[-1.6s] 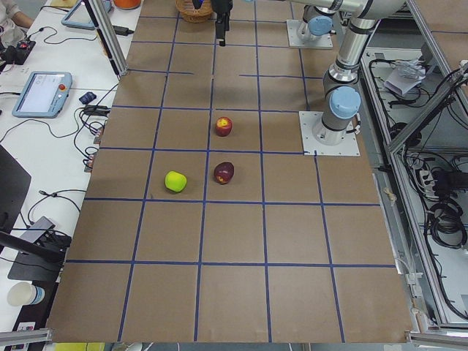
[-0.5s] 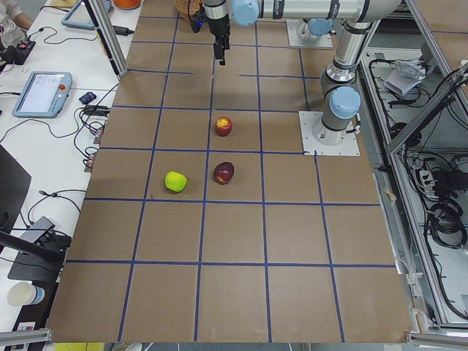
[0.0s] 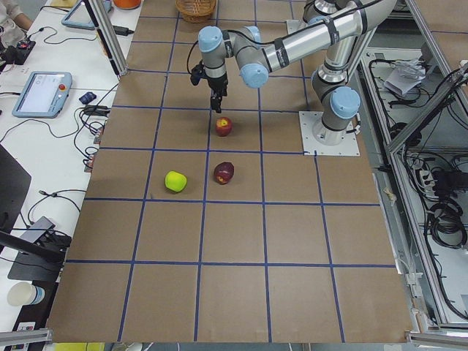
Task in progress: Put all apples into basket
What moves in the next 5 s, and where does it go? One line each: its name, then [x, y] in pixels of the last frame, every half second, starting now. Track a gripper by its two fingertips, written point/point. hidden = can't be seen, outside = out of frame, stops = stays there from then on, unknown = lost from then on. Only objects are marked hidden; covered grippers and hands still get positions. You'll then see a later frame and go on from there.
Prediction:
red-yellow apple: [223, 127] [223, 127] [223, 126] [223, 124] [222, 123] [223, 114] [224, 93] [222, 59] [223, 62] [224, 67] [224, 67]
robot's left gripper: [219, 112]/[225, 96] [221, 126]/[226, 110] [221, 131]/[224, 116] [224, 135]/[226, 119] [226, 136]/[227, 122] [222, 125]/[224, 112] [225, 90]/[226, 78] [223, 69]/[224, 57] [222, 72]/[224, 61] [223, 73]/[225, 60] [216, 69]/[218, 56]

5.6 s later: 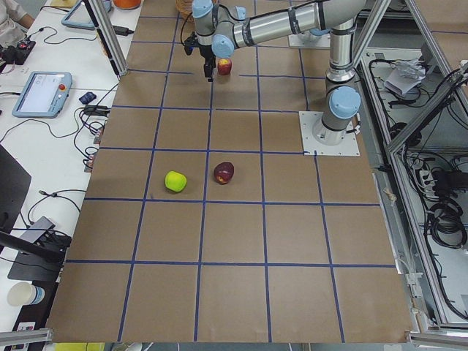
red-yellow apple: [224, 67] hidden hidden hidden [224, 67] [222, 60] [216, 43] [209, 26] [204, 15] [199, 3] [198, 2]
dark red apple: [224, 173] [224, 173] [224, 173] [223, 174] [223, 174] [222, 176] [219, 174] [216, 170] [212, 157] [208, 143] [209, 119]
robot's left gripper: [208, 99]/[212, 86] [210, 145]/[216, 127] [220, 159]/[223, 140] [235, 172]/[227, 155] [235, 179]/[226, 163] [232, 179]/[223, 163] [225, 177]/[217, 161] [224, 178]/[217, 162] [219, 179]/[215, 164] [210, 159]/[209, 145] [205, 121]/[206, 108]
robot's right gripper: [224, 1]/outside [215, 30]/[219, 20] [215, 54]/[219, 43] [218, 65]/[221, 55] [221, 70]/[224, 60] [223, 73]/[226, 64] [220, 65]/[223, 57] [204, 21]/[208, 14] outside outside [197, 4]/outside

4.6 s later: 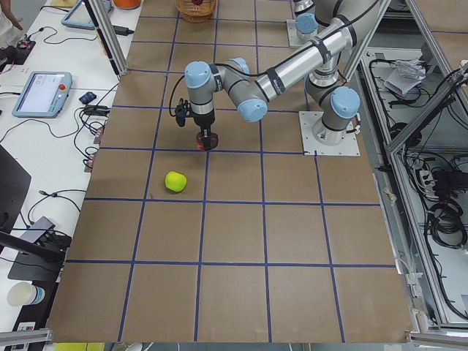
dark red apple: [207, 140] [210, 113] [213, 85] [216, 65] stops
robot's left gripper: [209, 152]/[208, 138] [205, 113]/[206, 100] [211, 85]/[213, 73] [216, 69]/[218, 58] [217, 70]/[219, 59] [216, 71]/[218, 58] [206, 75]/[208, 62] [191, 114]/[196, 99] [178, 154]/[187, 137] [170, 185]/[180, 166] [170, 191]/[178, 171]
robot's right gripper: [196, 1]/outside [197, 4]/outside outside outside outside outside [198, 4]/outside [200, 31]/[203, 22] [206, 58]/[209, 48] [212, 67]/[215, 58] [214, 71]/[217, 61]

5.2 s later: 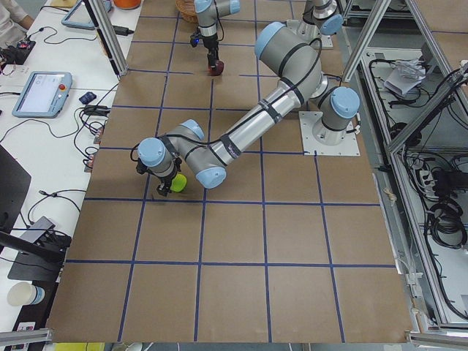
dark red apple: [216, 67] [213, 65] [204, 46] hidden hidden hidden hidden hidden hidden hidden hidden
green apple: [176, 182] [176, 181] [177, 167] [186, 115] [195, 76] [201, 72] [206, 69] stops
robot's left gripper: [170, 191]/[179, 172] [173, 190]/[179, 173] [174, 167]/[179, 151] [184, 116]/[188, 101] [197, 80]/[197, 69] [205, 72]/[205, 62] [207, 73]/[207, 60] [201, 70]/[204, 58] [202, 69]/[207, 56] [208, 63]/[213, 50] [213, 64]/[217, 49]
robot's right gripper: [215, 72]/[217, 62] [212, 70]/[215, 63] [198, 40]/[202, 34] outside outside outside outside outside outside [192, 30]/[200, 23] [198, 61]/[206, 53]

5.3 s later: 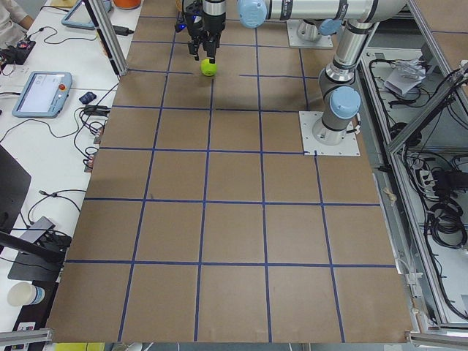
green apple: [209, 67] [209, 68] [205, 58] [201, 48] hidden hidden hidden hidden hidden hidden hidden
robot's left gripper: [217, 61]/[221, 47] [221, 60]/[225, 46] [222, 60]/[225, 45] [222, 59]/[225, 44] [224, 60]/[226, 45] [226, 56]/[229, 41] stops
robot's right gripper: [201, 69]/[208, 60] [205, 75]/[212, 65] [204, 71]/[210, 63] [195, 31]/[201, 24] outside [198, 1]/outside [197, 2]/outside outside outside outside outside

